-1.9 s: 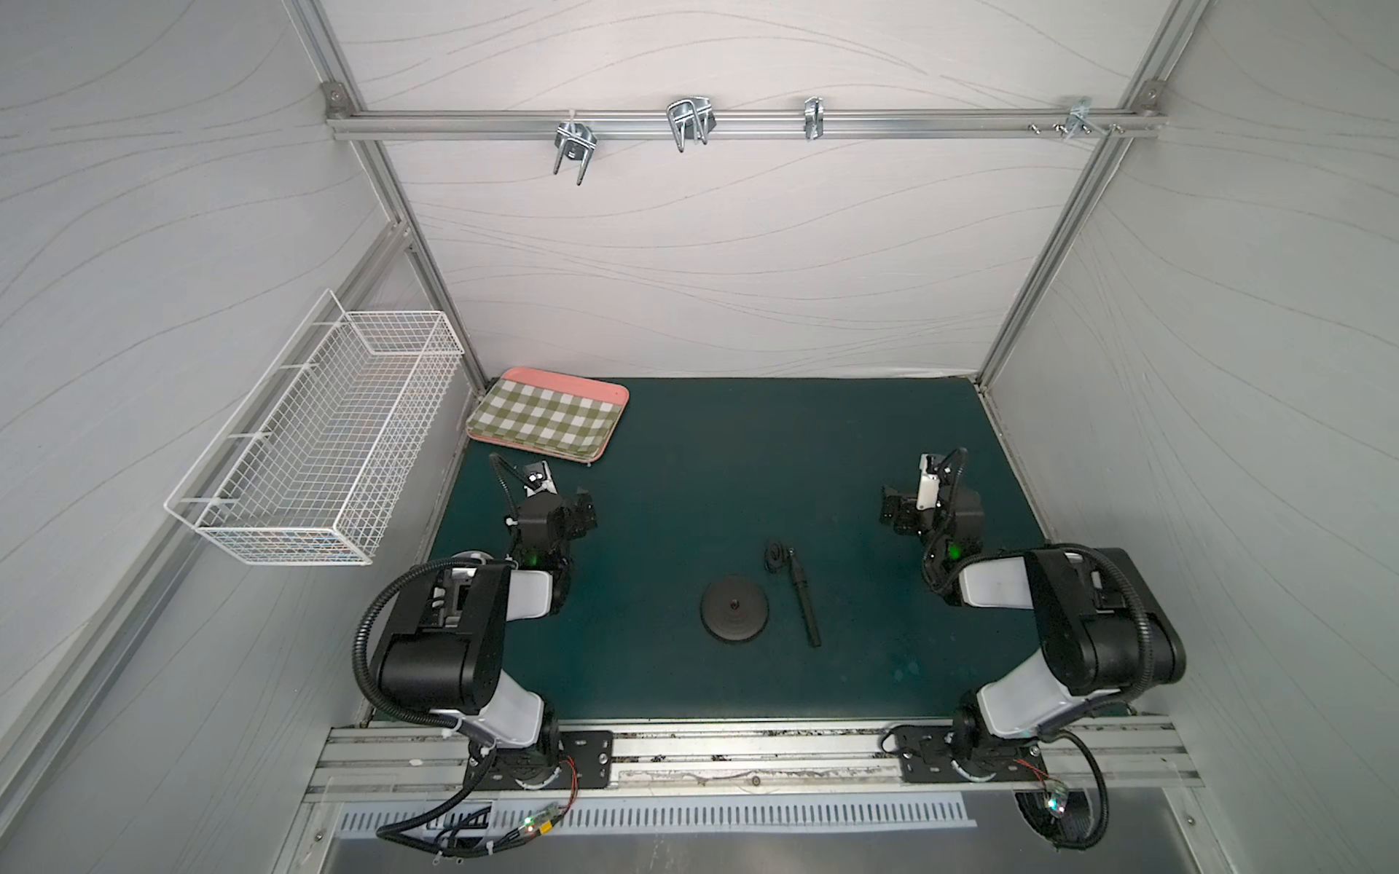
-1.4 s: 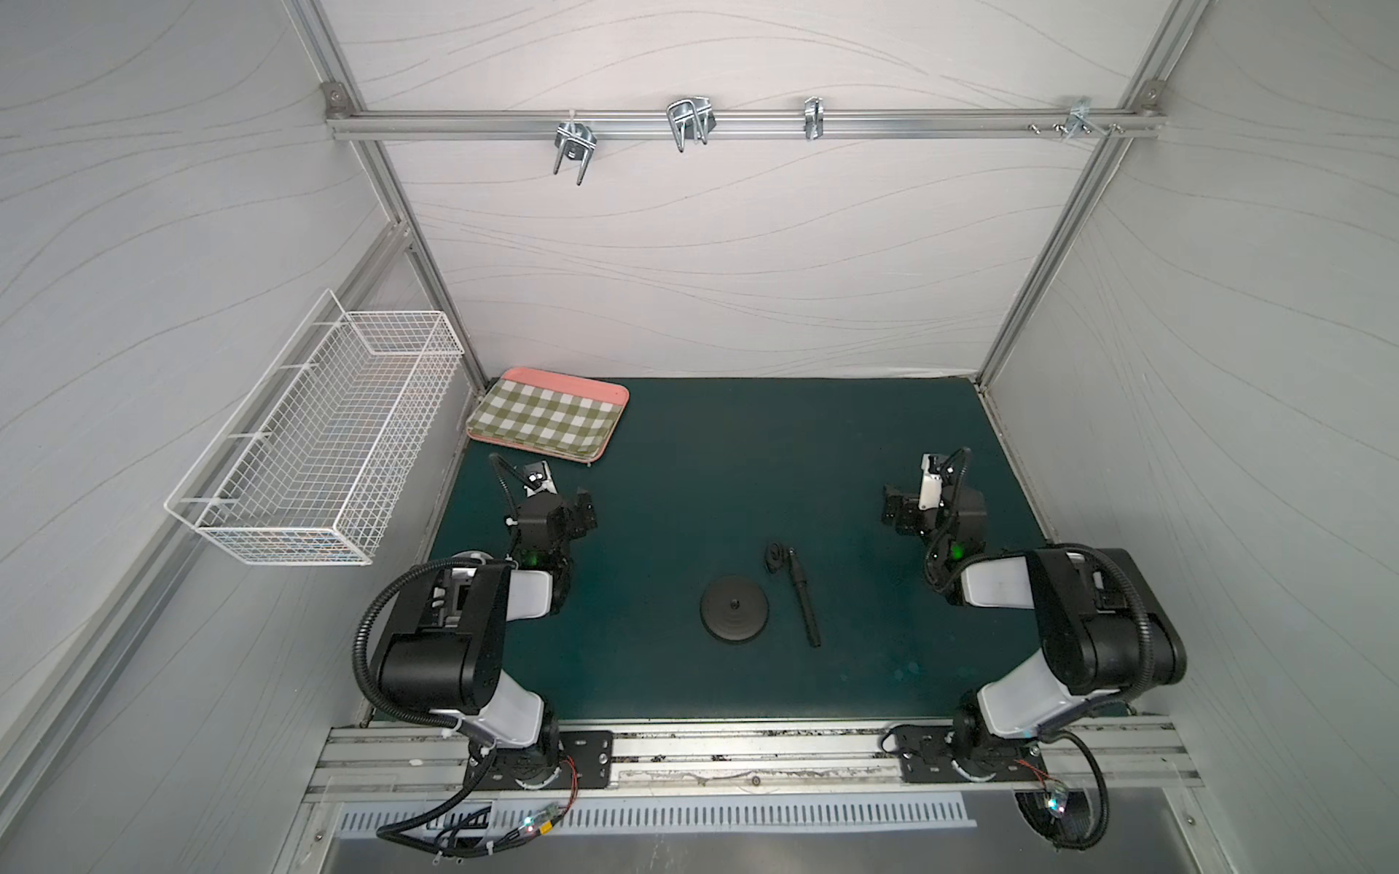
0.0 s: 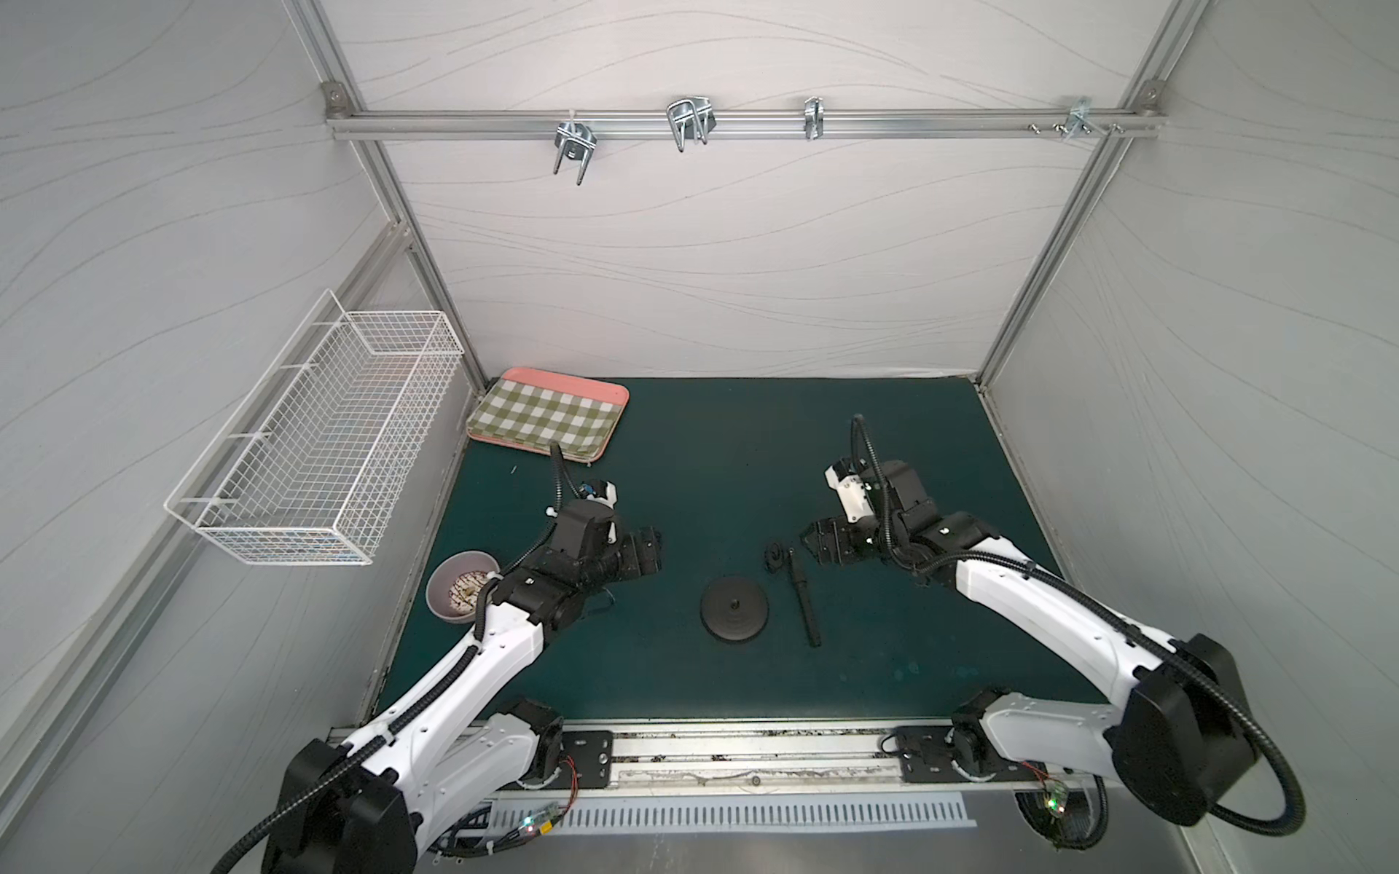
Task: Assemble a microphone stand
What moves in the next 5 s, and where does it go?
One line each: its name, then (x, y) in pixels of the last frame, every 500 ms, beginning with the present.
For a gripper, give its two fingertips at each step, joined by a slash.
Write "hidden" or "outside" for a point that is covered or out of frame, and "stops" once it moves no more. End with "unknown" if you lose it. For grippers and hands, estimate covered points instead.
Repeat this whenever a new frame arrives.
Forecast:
black pole with mic clip: (796, 590) (796, 590) (795, 591) (792, 590) (789, 575) (782, 539) (761, 540) (736, 554) (718, 561) stops
left gripper: (660, 535)/(660, 566) (670, 555)/(670, 586) (679, 572)/(678, 603) (681, 572)/(679, 604) (685, 567)/(684, 600) (696, 553)/(696, 588) (699, 541)/(699, 574) (699, 528)/(699, 560) stops
right gripper: (804, 527)/(811, 557) (794, 545)/(804, 575) (784, 563)/(797, 591) (784, 571)/(796, 592) (785, 566)/(795, 582) (787, 540)/(794, 555) (766, 543)/(772, 558) (741, 558)/(744, 573) (722, 568)/(724, 583) stops

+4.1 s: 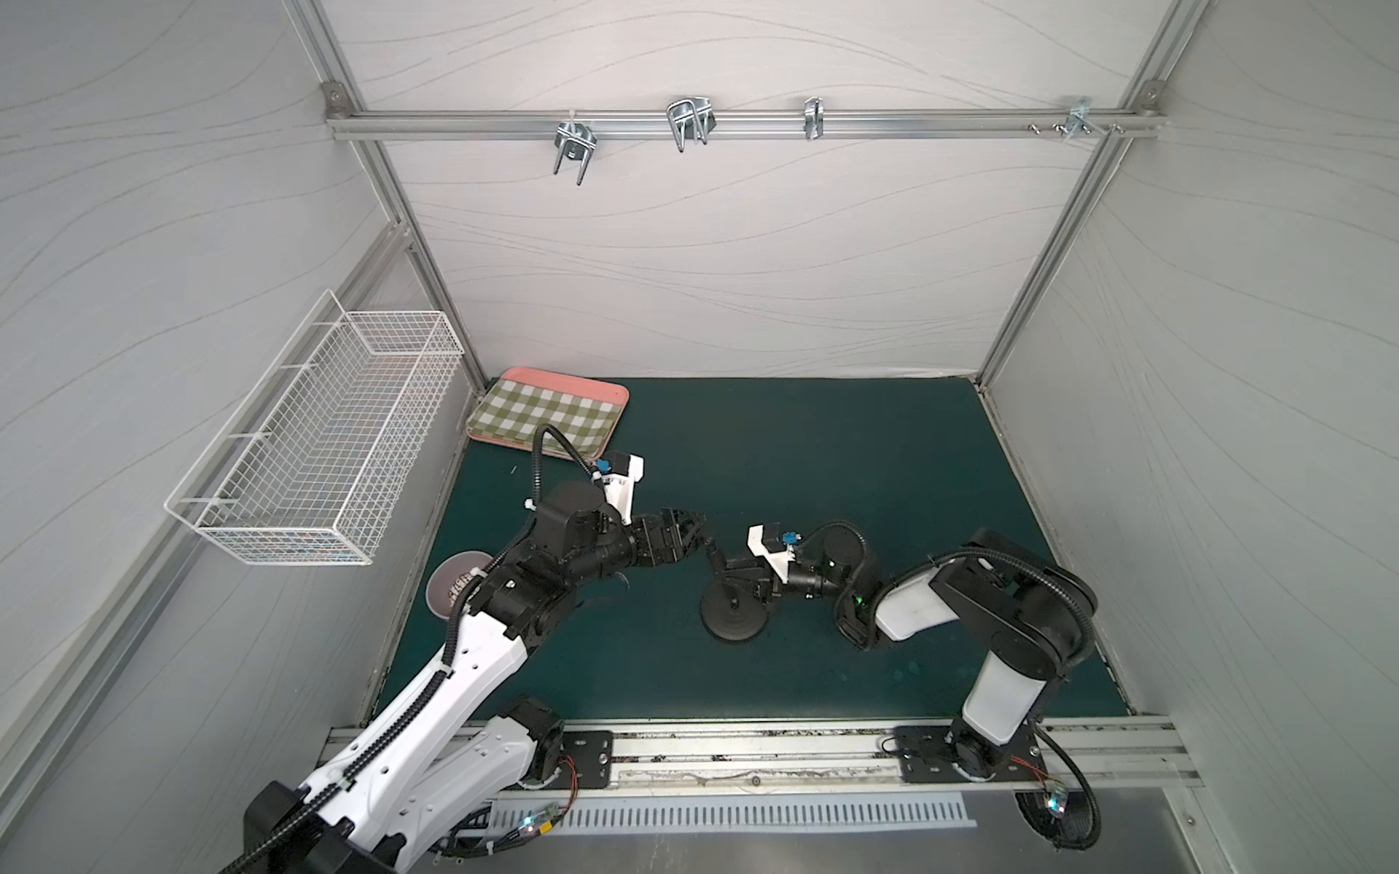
left gripper: (706, 518)/(706, 546) (708, 522)/(707, 551) (710, 527)/(707, 555) (713, 531)/(708, 559) (721, 534)/(717, 563) (729, 535)/(725, 563) (734, 534)/(729, 562) stops

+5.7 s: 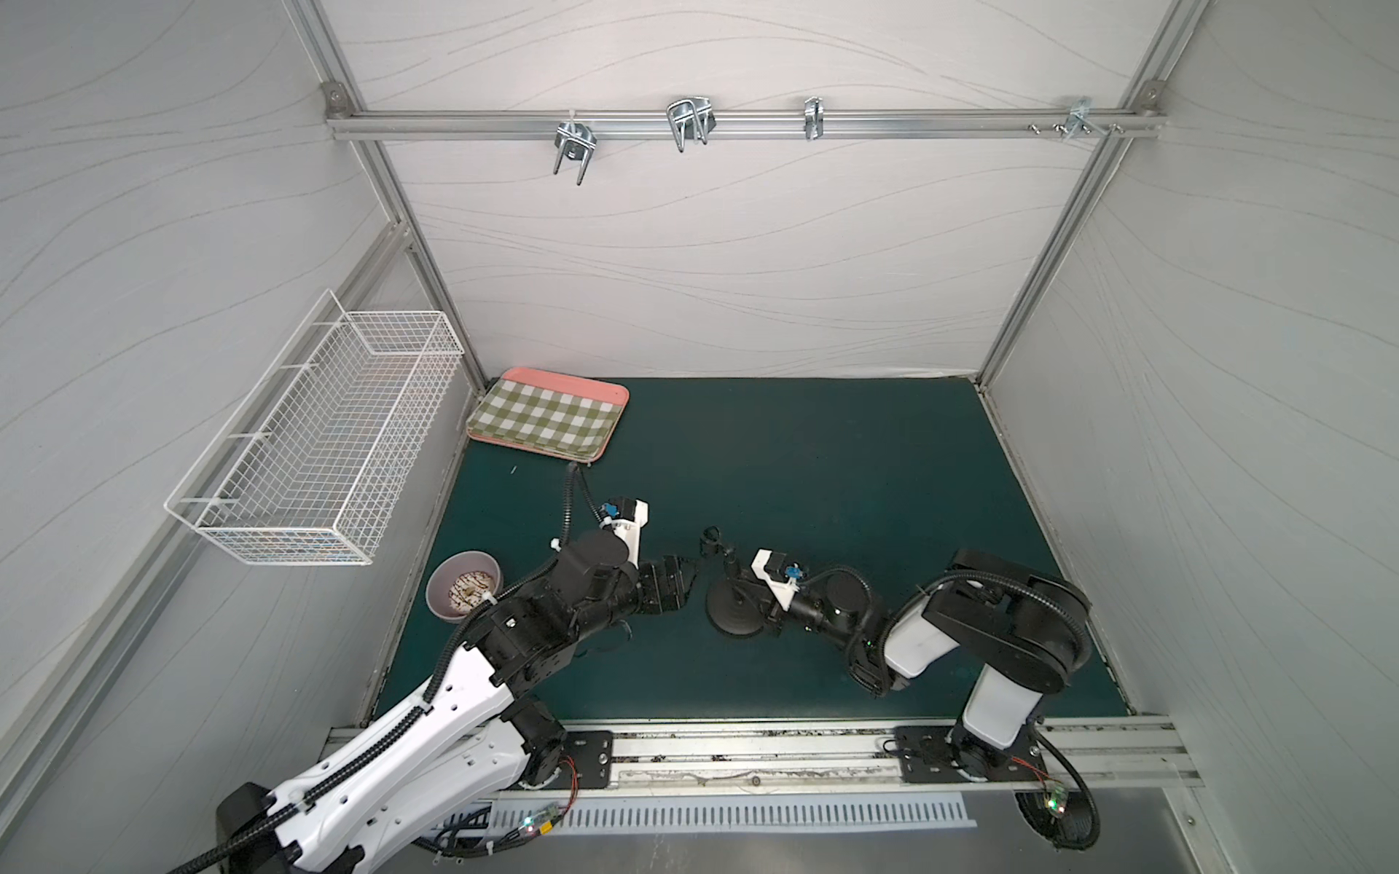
round black stand base: (737, 605) (741, 603) (748, 597) (756, 592) (758, 590) (759, 590) (759, 590) (759, 590) (762, 592) (770, 594) (773, 603)
black pole with mic clip: (726, 564) (730, 555) (743, 546) (752, 540) (748, 545) (750, 548) (754, 550) (756, 551) (758, 551) (769, 551) (775, 556)
left gripper: (691, 562)/(689, 599) (717, 594)/(706, 634) (732, 614)/(724, 649) (756, 592)/(748, 625) (740, 547)/(735, 576) (745, 538)/(737, 562) (754, 539)/(744, 556) (762, 540)/(747, 553) (765, 538)/(748, 551) (777, 539)/(760, 551) (784, 545)/(766, 556)
right gripper: (737, 579)/(730, 592) (741, 575)/(732, 586) (752, 566)/(743, 577) (761, 559)/(752, 570) (759, 561)/(750, 572) (759, 562)/(751, 573) (760, 564)/(752, 574) (761, 564)/(752, 575) (762, 565)/(755, 580) (770, 562)/(767, 578) (775, 570)/(773, 586)

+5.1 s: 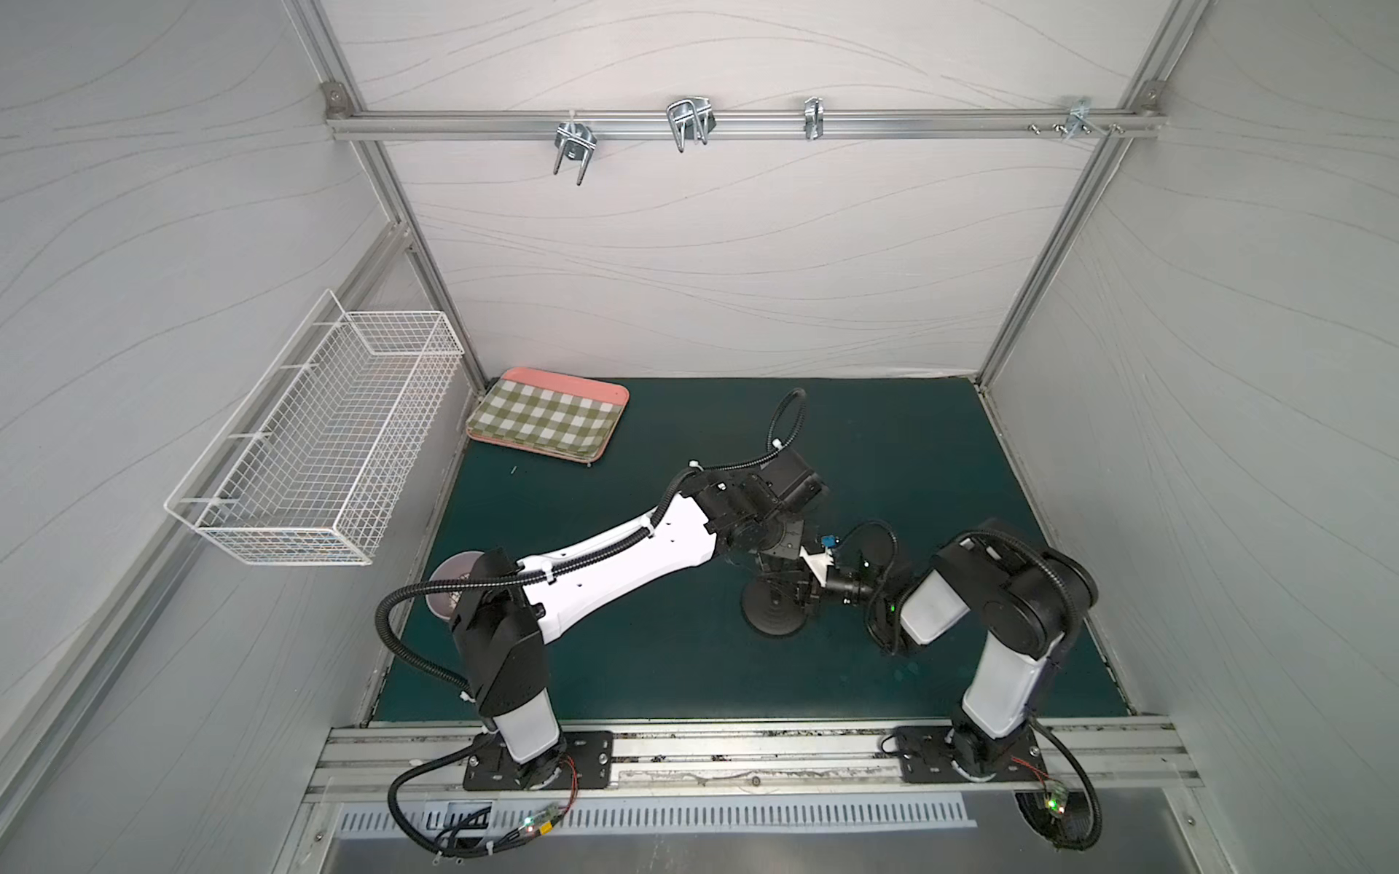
round black stand base: (774, 605) (754, 583) (767, 589) (774, 583) (779, 580) (791, 566) (791, 563) (792, 562) (794, 567) (788, 568) (754, 555)
black pole with mic clip: (776, 557) (759, 544) (769, 546) (776, 544) (778, 542) (787, 533) (792, 529) (796, 527) (798, 530) (793, 531) (768, 522)
left gripper: (785, 546)/(767, 557) (767, 535)/(750, 544) (779, 537)/(762, 546) (783, 535)/(765, 546) (785, 534)/(767, 545) (796, 527)/(778, 538) (802, 523)/(784, 533) (807, 520)/(790, 529) (809, 523)/(791, 531) (804, 523)/(786, 531) (781, 516)/(764, 522)
right gripper: (776, 572)/(774, 588) (754, 555)/(743, 566) (767, 560)/(760, 573) (776, 554)/(775, 569) (776, 555)/(771, 570) (787, 542)/(780, 557) (791, 538)/(783, 552) (794, 536)/(786, 550) (796, 540)/(793, 555) (793, 540)/(791, 555) (768, 531)/(759, 544)

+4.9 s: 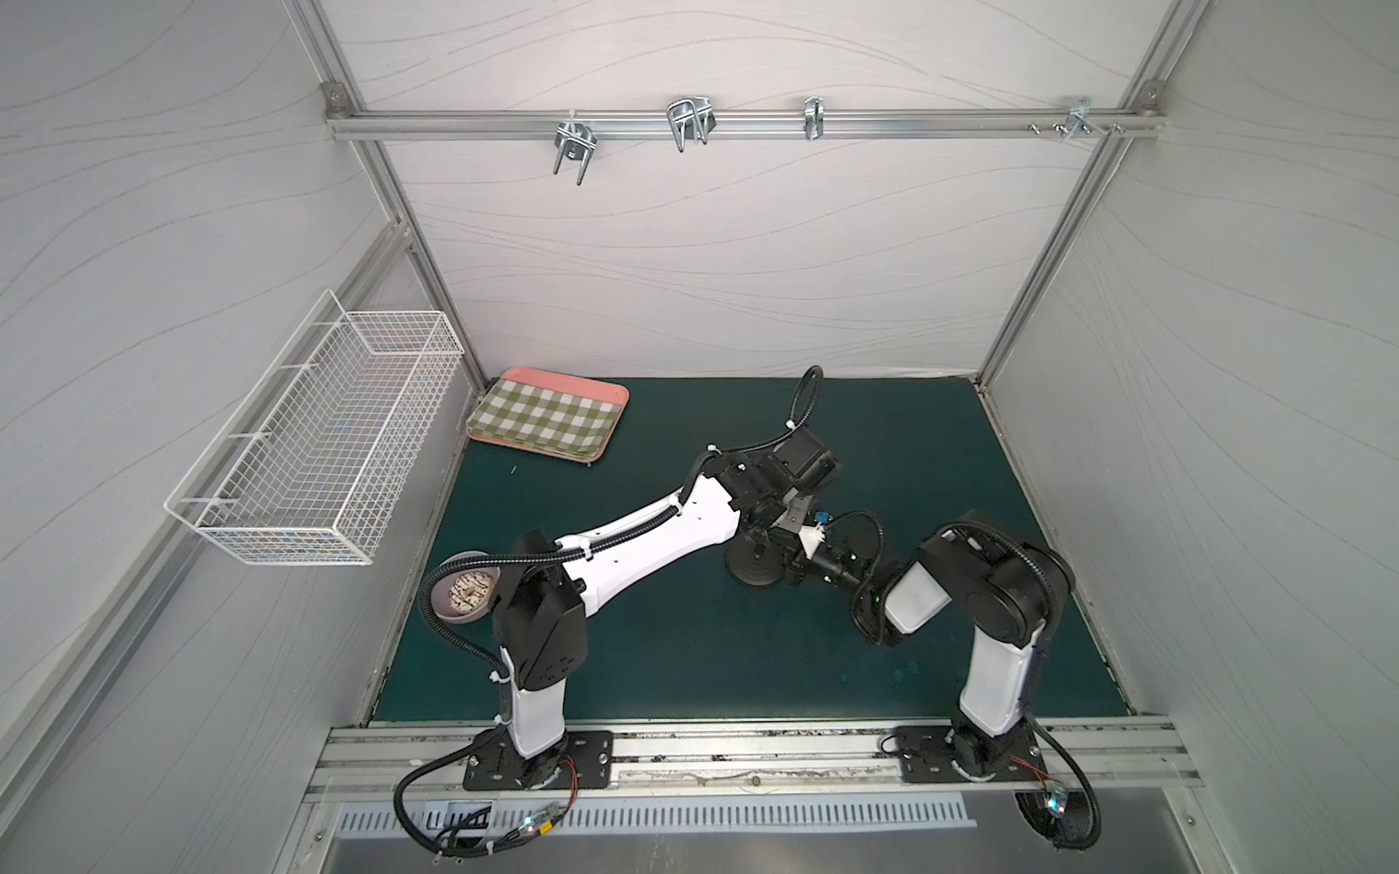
round black stand base: (756, 557) (743, 544) (759, 548) (758, 548) (743, 548) (741, 546) stops
black pole with mic clip: (772, 524) (754, 513) (765, 518) (763, 517) (752, 513) (748, 513) (748, 513) (744, 513) (737, 513) stops
left gripper: (785, 518)/(767, 524) (767, 507)/(750, 513) (776, 513)/(759, 520) (774, 512)/(757, 519) (765, 507)/(748, 513) (761, 507)/(743, 513) (761, 507)/(743, 513) (757, 504)/(740, 511) (750, 503)/(733, 509) stops
right gripper: (772, 533)/(763, 546) (754, 524)/(743, 535) (769, 527)/(763, 542) (763, 526)/(760, 541) (752, 524)/(743, 538) (748, 524)/(739, 538) (756, 511)/(752, 529) (746, 518)/(744, 534) (739, 520)/(733, 535) (729, 522)/(718, 533) (741, 519)/(734, 533)

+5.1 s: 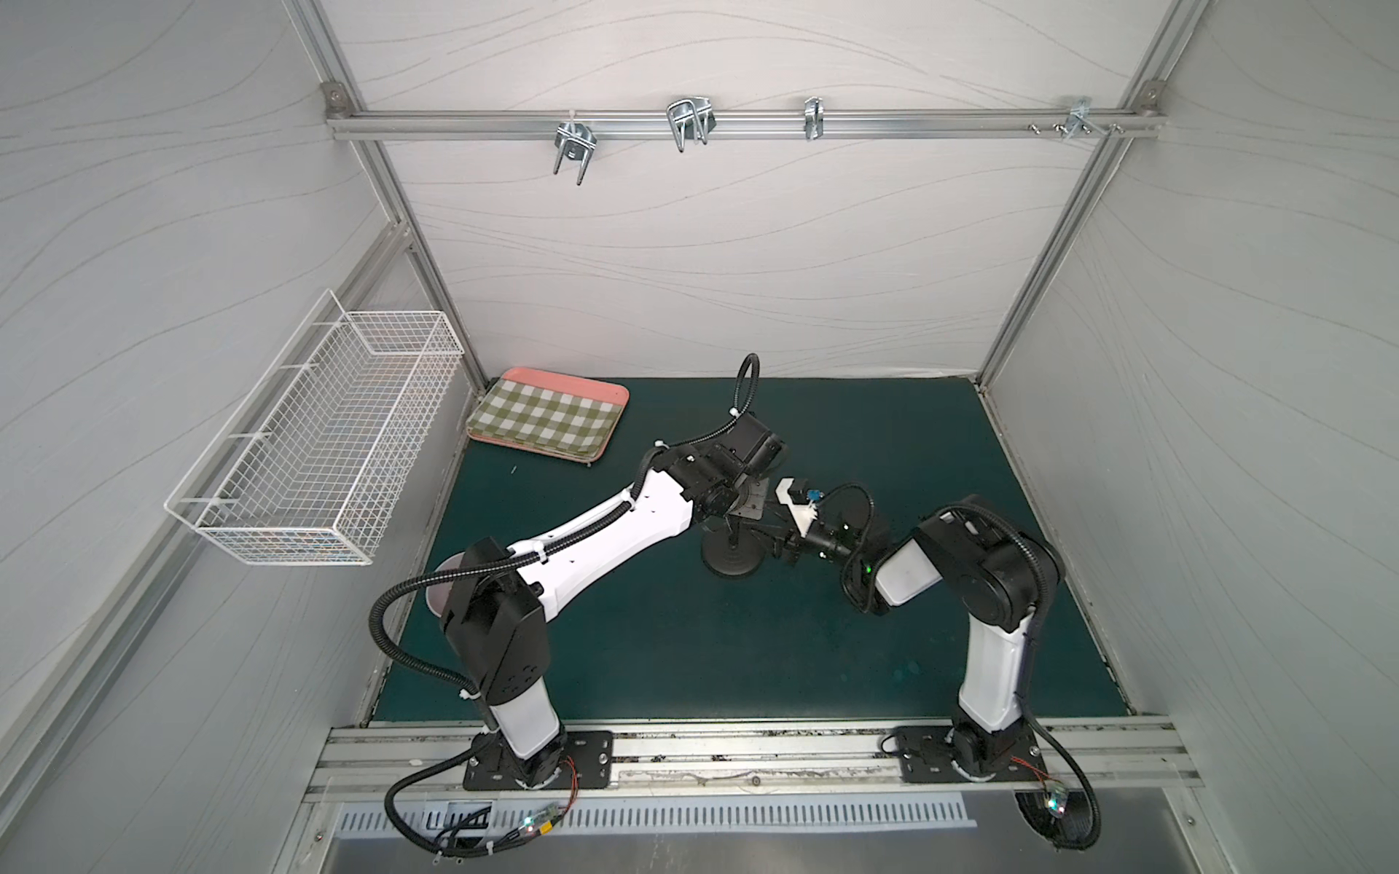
right gripper: (743, 518)/(737, 533) (732, 520)/(730, 535) (730, 520)/(724, 533) (719, 522)/(708, 533) (732, 524)/(726, 538) (732, 522)/(729, 538) (728, 523)/(721, 538) (728, 524)/(721, 538) (737, 524)/(730, 540) (730, 522)/(728, 538) (721, 524)/(713, 538)

